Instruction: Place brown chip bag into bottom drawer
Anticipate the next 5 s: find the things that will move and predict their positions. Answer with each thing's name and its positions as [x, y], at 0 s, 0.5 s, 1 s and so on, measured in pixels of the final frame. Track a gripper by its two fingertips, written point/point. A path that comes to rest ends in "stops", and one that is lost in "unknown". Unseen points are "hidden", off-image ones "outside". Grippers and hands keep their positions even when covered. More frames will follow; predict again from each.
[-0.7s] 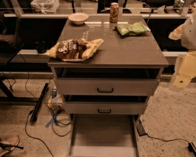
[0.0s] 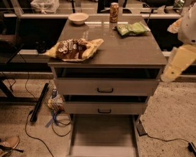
brown chip bag: [74, 50] [74, 50] [74, 50] [74, 50] [74, 50] [74, 50] [74, 50] [74, 50] [81, 55] [92, 61] [97, 72]
robot gripper: [167, 81]/[162, 77] [147, 68]/[143, 64] [128, 54]/[124, 51] [105, 48]/[102, 45] [84, 54]/[83, 48] [76, 59]/[77, 51] [76, 60]/[77, 52] [80, 59]/[82, 54] [89, 57]/[91, 54] [101, 54]/[104, 54] [106, 64]/[109, 65]

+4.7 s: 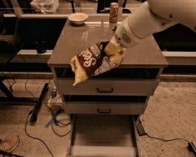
brown chip bag: [96, 61] [98, 77] [99, 93] [99, 106] [97, 113] [94, 119] [94, 122] [96, 125] [100, 129] stops
robot gripper: [106, 53]/[109, 54] [106, 70]/[109, 70] [106, 86]/[108, 86] [105, 100]/[108, 100] [104, 109]/[106, 108] [101, 116]/[103, 116] [99, 119]/[102, 119] [102, 122]/[104, 122] [103, 128]/[105, 127] [102, 128]/[104, 128] [101, 128]/[103, 130]

